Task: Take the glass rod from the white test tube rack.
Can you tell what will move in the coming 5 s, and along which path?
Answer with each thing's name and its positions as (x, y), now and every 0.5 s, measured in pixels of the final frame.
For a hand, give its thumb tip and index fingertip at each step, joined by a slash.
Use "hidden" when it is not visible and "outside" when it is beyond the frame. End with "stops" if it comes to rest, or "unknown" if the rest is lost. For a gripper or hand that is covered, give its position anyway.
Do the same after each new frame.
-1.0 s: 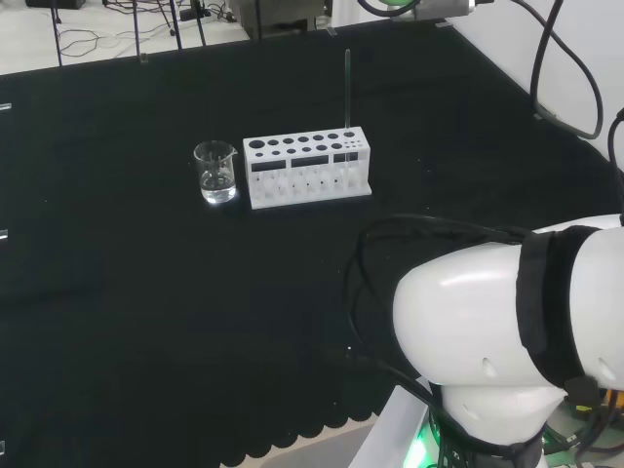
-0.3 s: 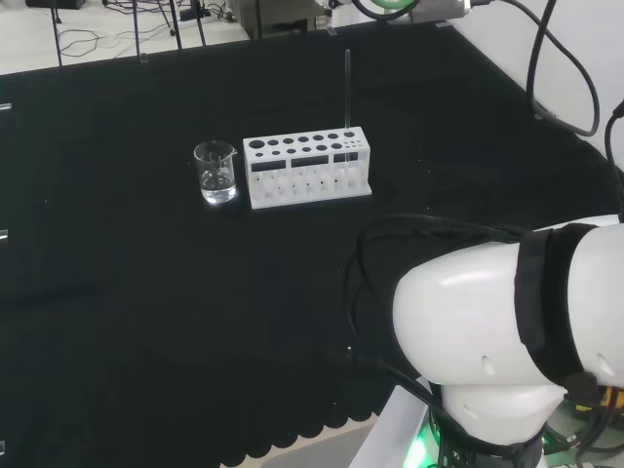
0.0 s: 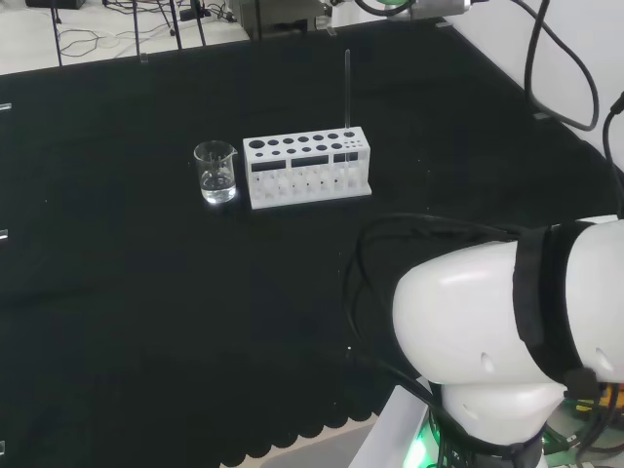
white robot hand: outside outside outside outside outside outside outside outside (336, 46)/(336, 24) (337, 55)/(339, 33) (338, 64)/(342, 42)

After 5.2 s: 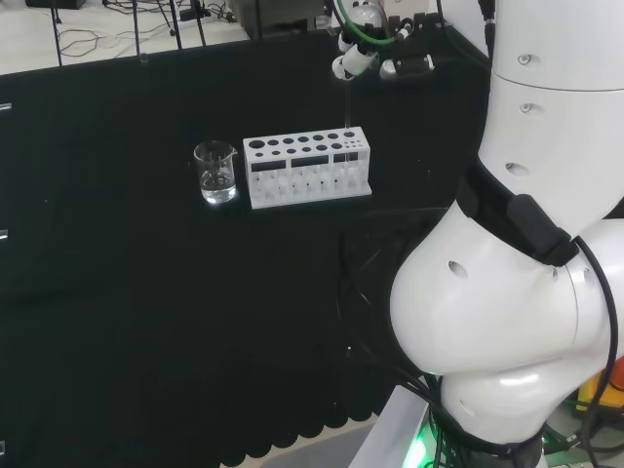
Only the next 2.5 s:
clear glass rod: (347, 119) (347, 119) (348, 118) (348, 97) (348, 71) (348, 51)
white robot hand: (338, 67)/(343, 46) (338, 70)/(340, 53) (343, 70)/(341, 57) (346, 50)/(341, 38) (347, 25)/(340, 15) (348, 7)/(342, 1)

